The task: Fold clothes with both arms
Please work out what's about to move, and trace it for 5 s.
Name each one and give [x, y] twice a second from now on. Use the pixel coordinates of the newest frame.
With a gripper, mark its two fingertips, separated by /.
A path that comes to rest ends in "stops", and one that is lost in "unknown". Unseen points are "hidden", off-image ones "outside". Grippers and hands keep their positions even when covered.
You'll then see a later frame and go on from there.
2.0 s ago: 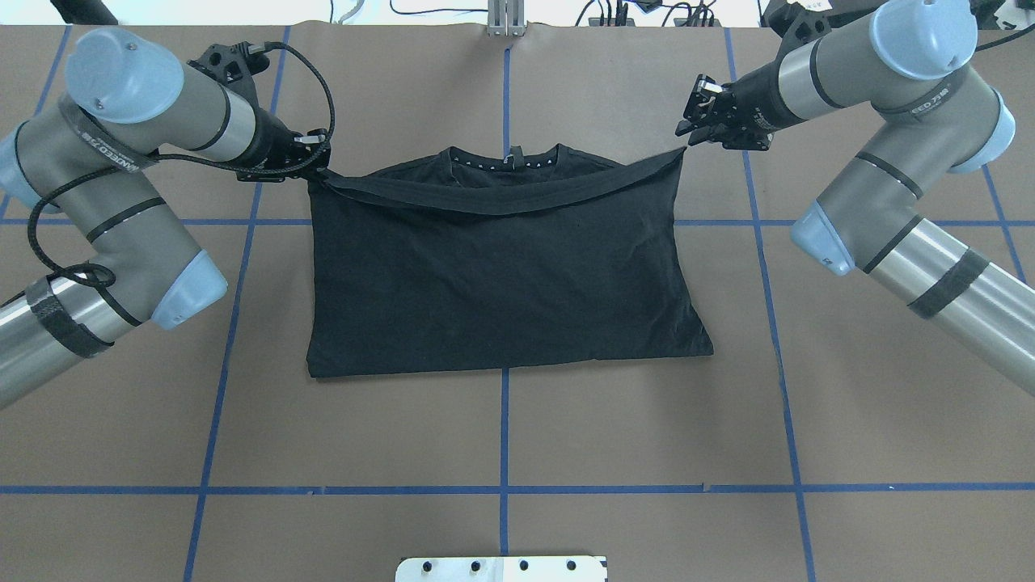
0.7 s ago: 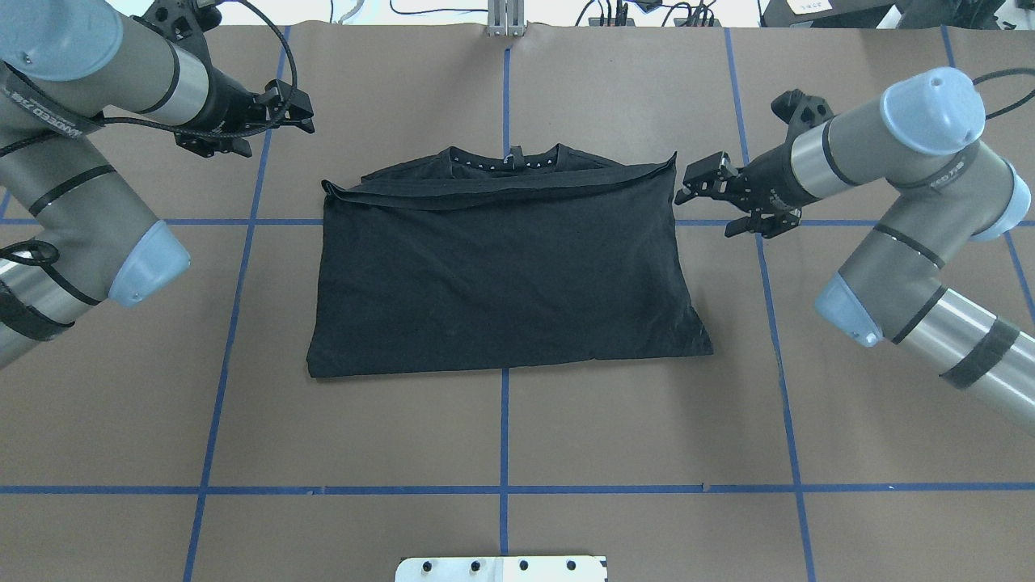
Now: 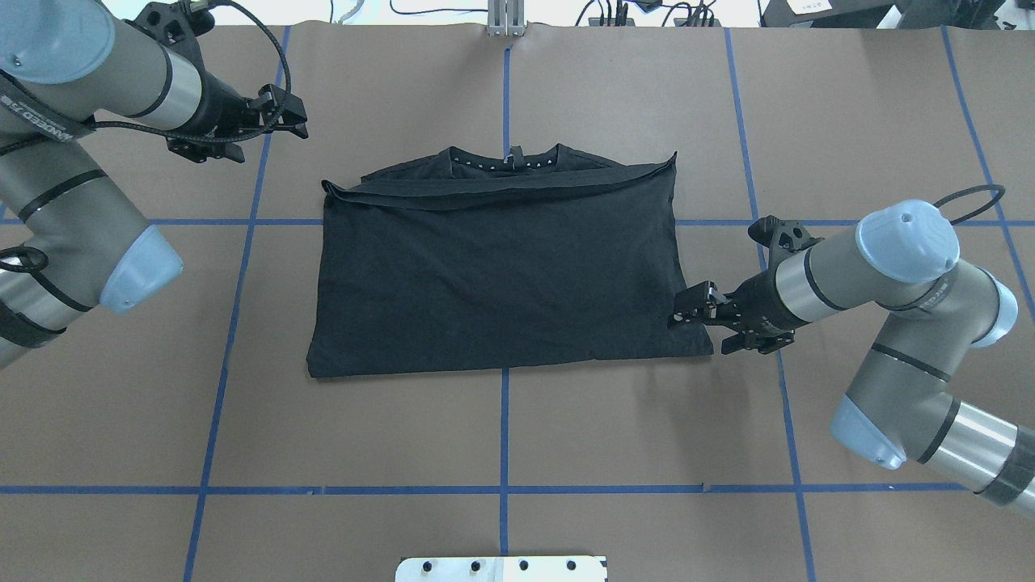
black T-shirt: [501, 267] [501, 267] [501, 267] [501, 267] [501, 267] [501, 268] [505, 280] [529, 346] [539, 378] [541, 391] [542, 394]
robot's left gripper: [244, 154]/[303, 133] [242, 158]/[300, 137] [240, 159]/[298, 138] [240, 159]/[298, 138] [239, 159]/[297, 139] [239, 160]/[297, 140] [238, 160]/[296, 139] [237, 159]/[296, 139] [233, 166]/[291, 146] [238, 197]/[297, 178] [286, 292]/[340, 271]
robot's right gripper: [671, 323]/[720, 345] [668, 340]/[717, 360] [673, 331]/[721, 351] [671, 334]/[716, 353] [673, 337]/[710, 353] [681, 339]/[684, 340] [685, 359]/[687, 360] [667, 483]/[670, 485] [618, 544]/[649, 557] [617, 429]/[677, 463] [635, 322]/[685, 363]

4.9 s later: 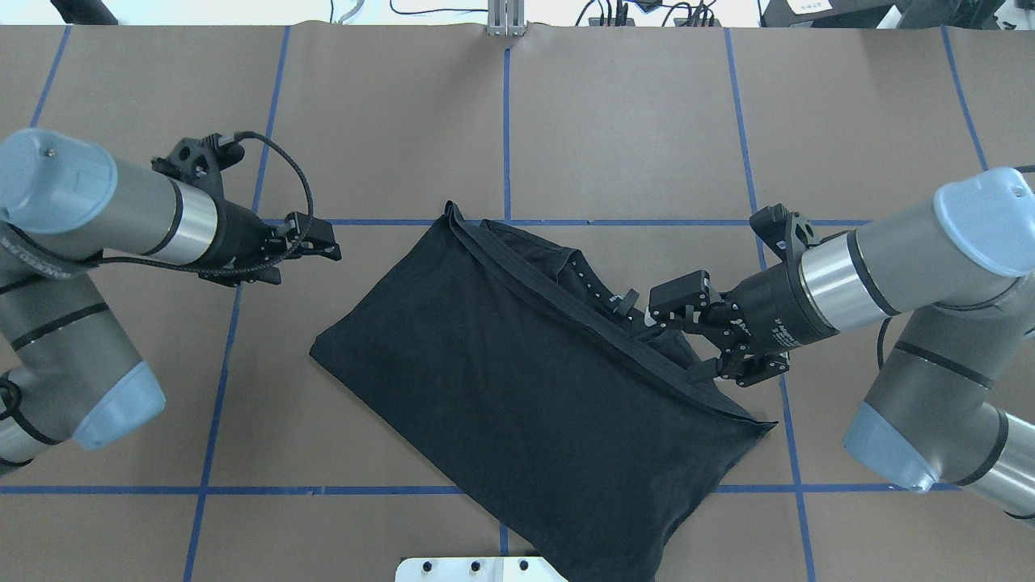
black T-shirt: [542, 394] [542, 394] [542, 394] [542, 394] [542, 394] [542, 394] [542, 394] [536, 391] [515, 374] [505, 346] [494, 315]
robot's left gripper: [281, 278]/[336, 257] [287, 321]/[340, 301] [301, 334]/[353, 315] [307, 343]/[358, 325] [307, 350]/[359, 333] [311, 352]/[360, 336] [333, 349]/[352, 342] [330, 348]/[332, 347] [298, 290]/[300, 289] [341, 207]/[343, 206] [370, 149]/[372, 148]
robot's right gripper: [632, 333]/[684, 374] [638, 298]/[686, 340] [637, 292]/[684, 335] [637, 292]/[684, 335] [637, 292]/[684, 335] [637, 291]/[685, 334] [640, 289]/[687, 332] [641, 289]/[689, 332] [642, 288]/[689, 331] [646, 281]/[693, 325] [655, 272]/[701, 317]

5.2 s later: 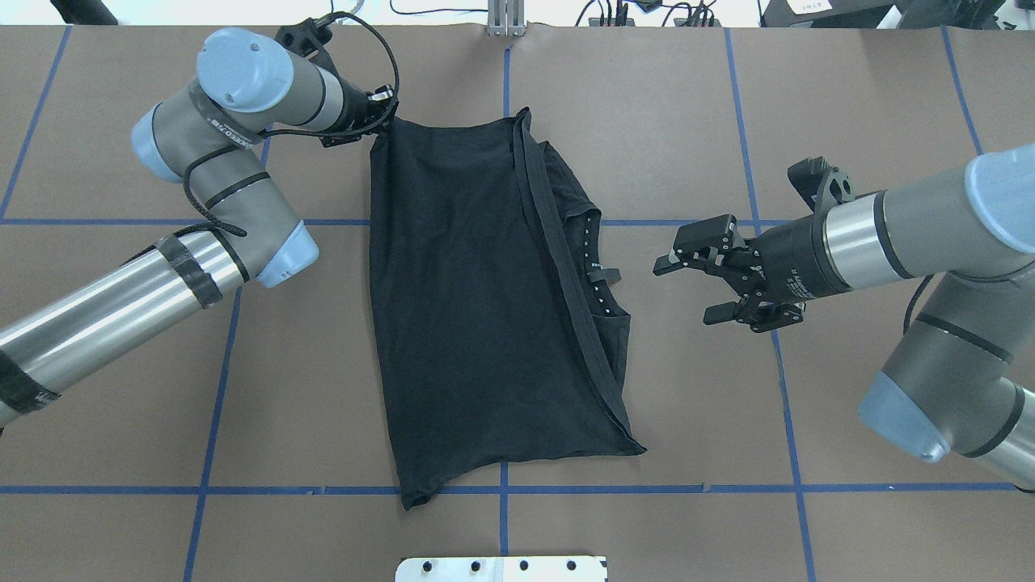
robot's left gripper: [383, 130]/[385, 129] [400, 98]/[404, 96] [368, 106]/[406, 89] [295, 111]/[343, 97] [240, 114]/[292, 100] [218, 123]/[272, 111] stops
robot's right gripper: [656, 270]/[702, 315] [661, 263]/[706, 309] [662, 262]/[709, 302] [651, 285]/[707, 304] [604, 344]/[667, 341] [588, 412]/[649, 393] [587, 430]/[645, 407] [586, 425]/[643, 401] [591, 410]/[648, 387] [600, 399]/[657, 377] [622, 390]/[678, 368]

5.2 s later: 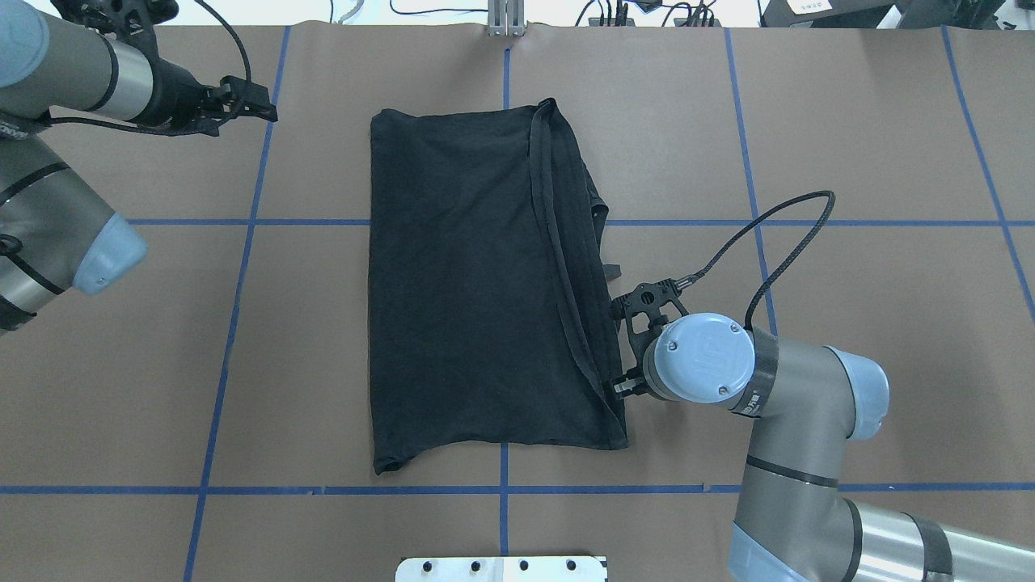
robot's right gripper: [624, 386]/[681, 364] [599, 371]/[657, 350] [575, 366]/[632, 345] [574, 371]/[630, 350] [576, 375]/[632, 354] [582, 372]/[637, 351] [591, 364]/[647, 344] [609, 353]/[664, 333] [624, 344]/[679, 323] [606, 321]/[663, 301] [571, 305]/[627, 285]

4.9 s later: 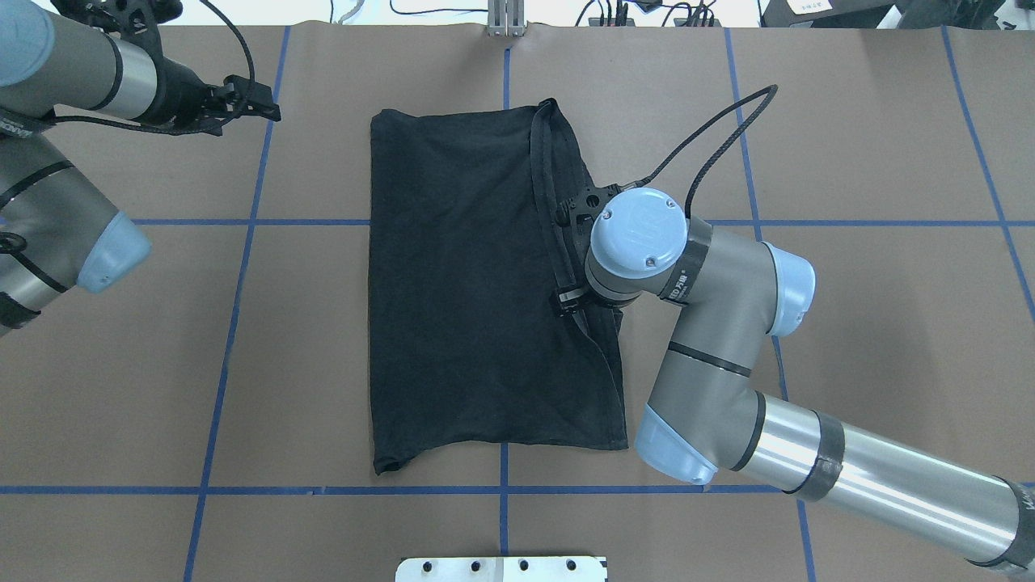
robot's right gripper: [574, 307]/[631, 287] [561, 306]/[617, 286] [562, 313]/[616, 292] [568, 319]/[623, 299] [582, 307]/[637, 287] [601, 302]/[655, 282] [601, 287]/[655, 268] [582, 263]/[638, 244] [556, 254]/[611, 234] [557, 266]/[611, 246] [561, 270]/[614, 250]

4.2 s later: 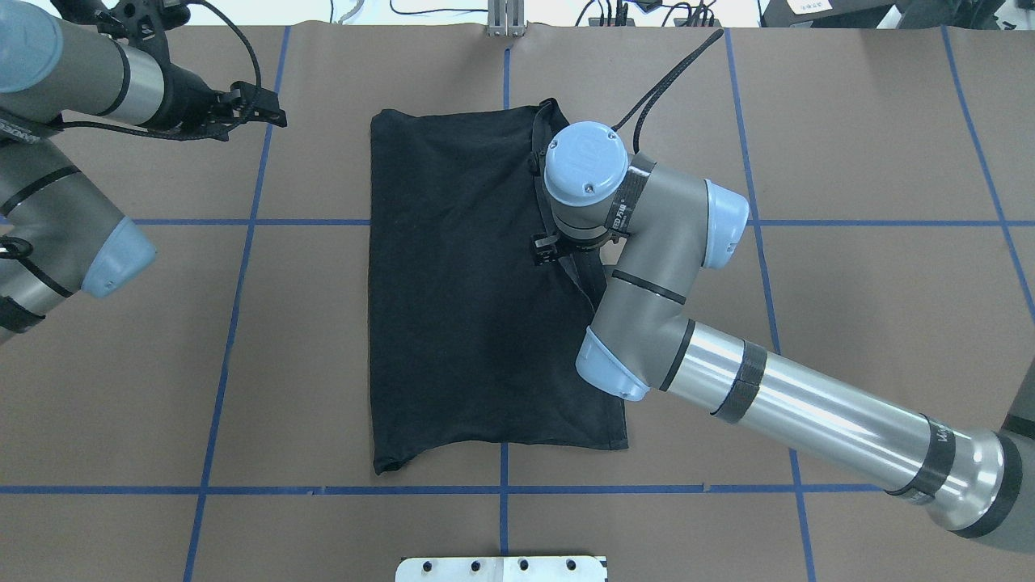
robot's right gripper: [557, 260]/[611, 240] [558, 268]/[611, 248] [564, 271]/[617, 251] [580, 260]/[633, 241] [587, 256]/[640, 237] [582, 252]/[635, 233] [577, 245]/[629, 226] [575, 231]/[627, 213] [571, 219]/[623, 200] [569, 207]/[619, 189] [568, 199]/[619, 182]

